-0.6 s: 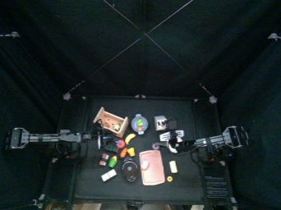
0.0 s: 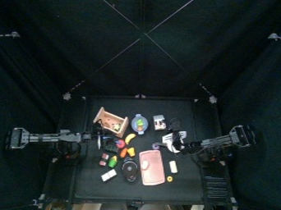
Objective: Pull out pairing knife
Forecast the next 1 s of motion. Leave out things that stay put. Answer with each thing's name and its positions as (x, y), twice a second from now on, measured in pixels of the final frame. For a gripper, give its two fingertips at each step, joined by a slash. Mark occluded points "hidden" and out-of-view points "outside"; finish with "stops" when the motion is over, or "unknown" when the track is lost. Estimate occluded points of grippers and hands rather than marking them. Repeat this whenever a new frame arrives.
paring knife: (163, 127) (167, 129) (169, 130)
robot's right gripper: (165, 130)/(168, 129) (170, 131)/(172, 130) (172, 132)/(175, 131)

